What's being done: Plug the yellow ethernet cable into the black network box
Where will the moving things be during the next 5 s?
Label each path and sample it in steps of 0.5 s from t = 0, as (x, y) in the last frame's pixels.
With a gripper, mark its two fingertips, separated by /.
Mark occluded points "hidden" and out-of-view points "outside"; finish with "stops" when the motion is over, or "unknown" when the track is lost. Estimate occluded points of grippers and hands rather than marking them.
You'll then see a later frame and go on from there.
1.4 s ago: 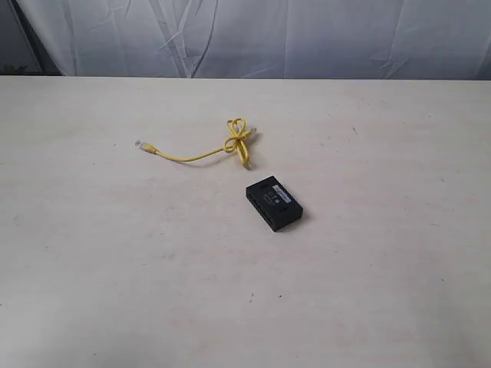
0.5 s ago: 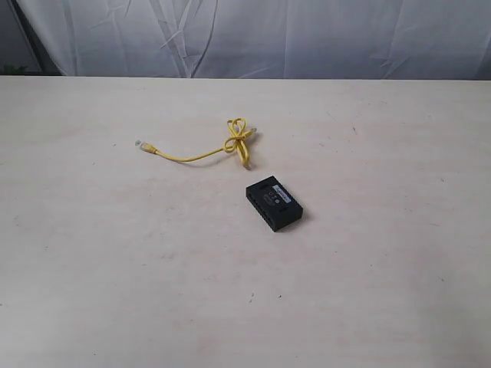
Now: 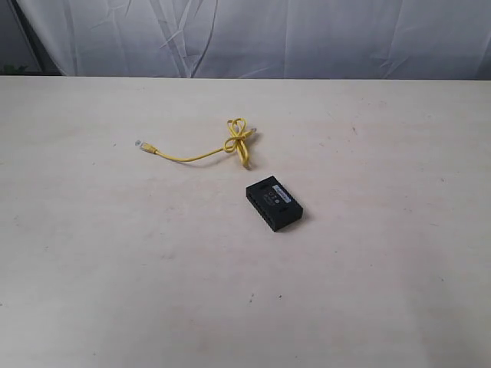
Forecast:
yellow ethernet cable: (215, 148) (215, 148) (215, 148) (215, 148) (215, 148) (215, 148) (215, 148) (213, 153) (181, 159) (70, 200) (45, 252)
robot's left gripper: outside (73, 116)/(74, 116) (130, 137)/(158, 130) (152, 122)/(172, 111) (136, 125)/(174, 113) (138, 154)/(174, 134) (133, 157)/(167, 137) (141, 155)/(157, 147) (125, 128)/(133, 127) (65, 118)/(72, 122) (88, 161)/(91, 168)

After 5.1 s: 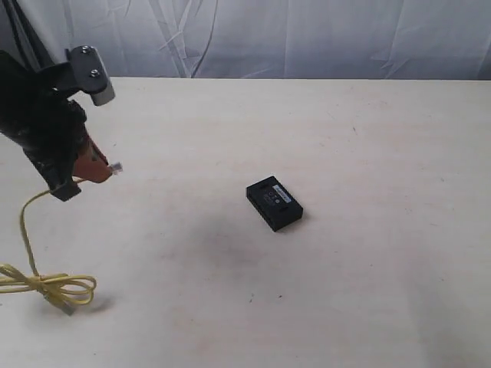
yellow ethernet cable: (45, 262) (70, 286) (94, 311) (104, 311) (107, 308) (110, 307) (112, 306) (118, 303) (142, 295) (160, 288) (168, 285)
robot's left gripper: (99, 168)/(102, 176) (156, 202)/(158, 210) (177, 232)/(180, 239) (196, 245)/(199, 252) (198, 241)/(201, 249) (202, 237)/(205, 244) (205, 236)/(208, 243) (207, 233)/(212, 238) (217, 220)/(222, 225) (236, 221)/(241, 226) (242, 211)/(247, 216)
robot's right gripper: outside outside outside outside (479, 146)/(479, 146) (429, 124)/(429, 124) (364, 140)/(364, 140) (312, 172)/(312, 172) (305, 185)/(305, 185) (305, 187)/(305, 187) (291, 195)/(291, 195)

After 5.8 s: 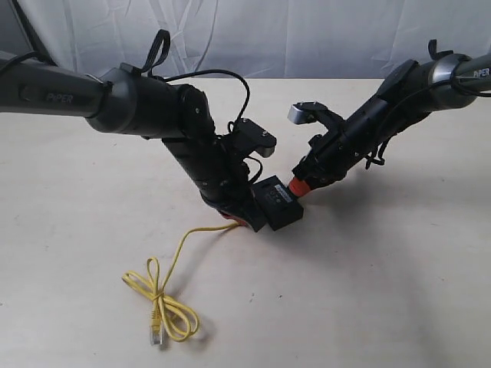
yellow ethernet cable: (175, 284) (175, 285) (175, 284) (175, 284) (175, 284) (174, 281) (174, 278) (175, 276) (176, 273) (176, 278) (178, 278)
robot's left gripper: (245, 218)/(251, 223) (247, 217)/(252, 222) (246, 216)/(251, 221) (246, 218)/(251, 223) (245, 211)/(250, 216) (240, 209)/(244, 215) (236, 211)/(240, 216) (237, 208)/(242, 214) (238, 202)/(242, 208) (248, 211)/(251, 217) (247, 209)/(251, 214)
robot's right gripper: (289, 196)/(289, 196) (289, 196)/(289, 196) (286, 198)/(286, 198) (286, 198)/(286, 198) (286, 198)/(286, 198) (286, 198)/(286, 198) (286, 198)/(286, 198) (286, 198)/(286, 198) (285, 196)/(285, 196) (277, 191)/(277, 191) (279, 192)/(279, 192)

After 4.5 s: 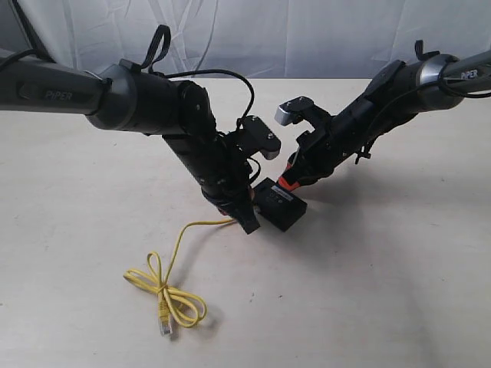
black network box: (277, 204) (277, 203) (275, 201) (269, 205) (264, 208) stops
robot's left gripper: (248, 211)/(251, 217) (247, 209)/(251, 214) (247, 206)/(251, 211) (242, 210)/(242, 210) (228, 206)/(228, 206) (218, 210)/(231, 231) (223, 202)/(236, 225) (227, 211)/(236, 227) (230, 212)/(234, 219) (232, 214)/(236, 221) (234, 208)/(238, 214)

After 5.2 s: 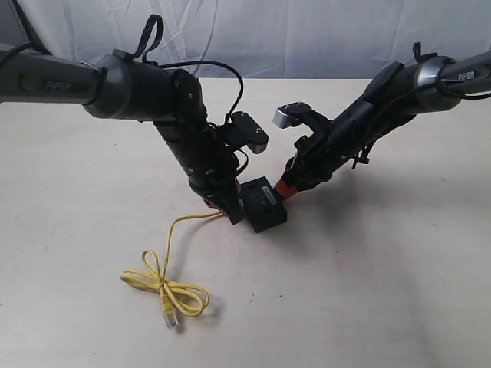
yellow ethernet cable: (173, 271) (173, 269) (173, 269) (174, 268) (177, 263) (181, 256) (181, 258) stops
black network box: (262, 204) (261, 205) (263, 205) (265, 204) (268, 197) (271, 189) (270, 193) stops
robot's left gripper: (233, 207)/(238, 213) (234, 207)/(237, 214) (239, 208)/(242, 215) (239, 208)/(242, 214) (254, 193)/(258, 199) (244, 192)/(248, 198) (240, 200)/(245, 206) (219, 182)/(244, 209) (167, 141)/(170, 144) (70, 111)/(71, 111) outside/(0, 72)
robot's right gripper: (273, 197)/(273, 197) (271, 199)/(271, 199) (272, 198)/(272, 198) (273, 197)/(273, 197) (289, 176)/(289, 176) (313, 170)/(313, 170) (318, 167)/(318, 167) (323, 149)/(323, 149) (399, 120)/(399, 120) outside outside

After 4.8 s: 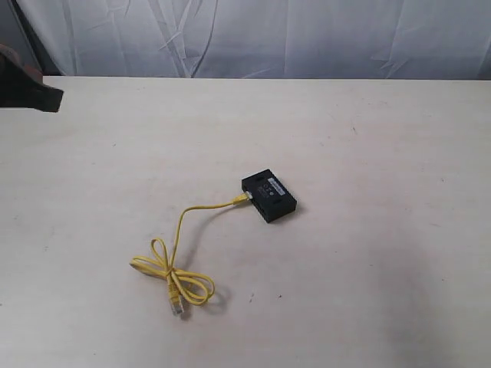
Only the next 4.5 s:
robot's left gripper: (32, 83)/(32, 83) outside outside outside outside outside outside outside outside outside

